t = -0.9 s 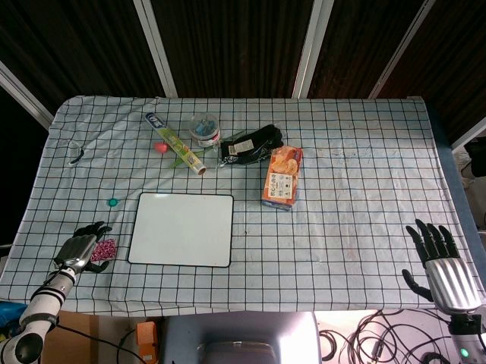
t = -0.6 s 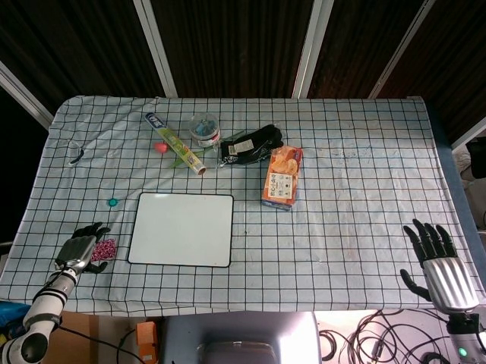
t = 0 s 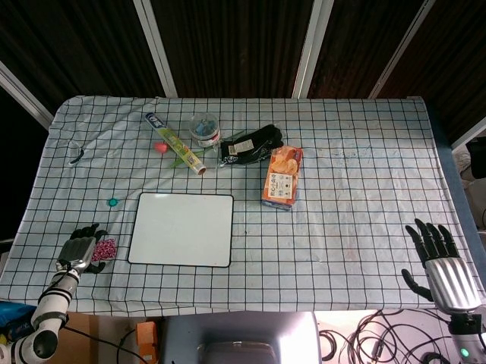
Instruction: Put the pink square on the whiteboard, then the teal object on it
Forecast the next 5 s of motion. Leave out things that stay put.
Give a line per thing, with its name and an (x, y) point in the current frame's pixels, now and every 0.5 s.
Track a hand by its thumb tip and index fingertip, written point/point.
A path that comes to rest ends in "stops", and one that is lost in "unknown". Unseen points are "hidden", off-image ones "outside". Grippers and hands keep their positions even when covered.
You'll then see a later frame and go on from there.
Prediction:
pink glitter packet: (102, 250) (102, 250) (99, 250) (97, 238) (144, 225) (163, 224) stops
left robot hand: (104, 263)/(106, 233) (106, 261)/(109, 239) (102, 258)/(102, 242) (101, 244)/(101, 230) (146, 234)/(150, 216) (166, 236)/(172, 210) (147, 222)/(150, 200) (104, 212)/(104, 194) (109, 211)/(109, 196) (114, 210)/(114, 197) (115, 210)/(115, 199)
right robot hand: (404, 270)/(407, 226) (404, 271)/(407, 227) (404, 270)/(407, 226) (403, 270)/(406, 226) (404, 269)/(408, 225) (410, 270)/(415, 226) (413, 271)/(419, 227) (411, 272)/(415, 227) (410, 271)/(416, 227) stops

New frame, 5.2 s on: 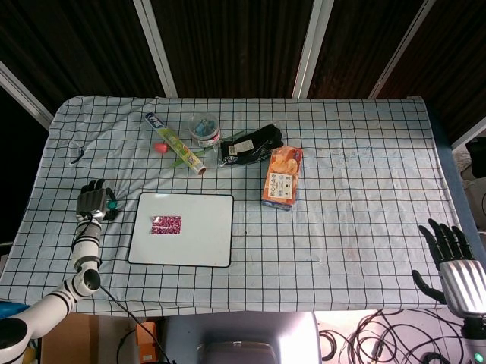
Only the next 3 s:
teal round magnet: (112, 205) (106, 205) (128, 205) (156, 209) (164, 217) (166, 223) (167, 225)
left robot hand: (115, 210)/(114, 199) (109, 210)/(107, 199) (130, 211)/(131, 199) (157, 215)/(159, 203) (166, 223)/(168, 211) (166, 229)/(170, 211) (151, 233)/(157, 202)

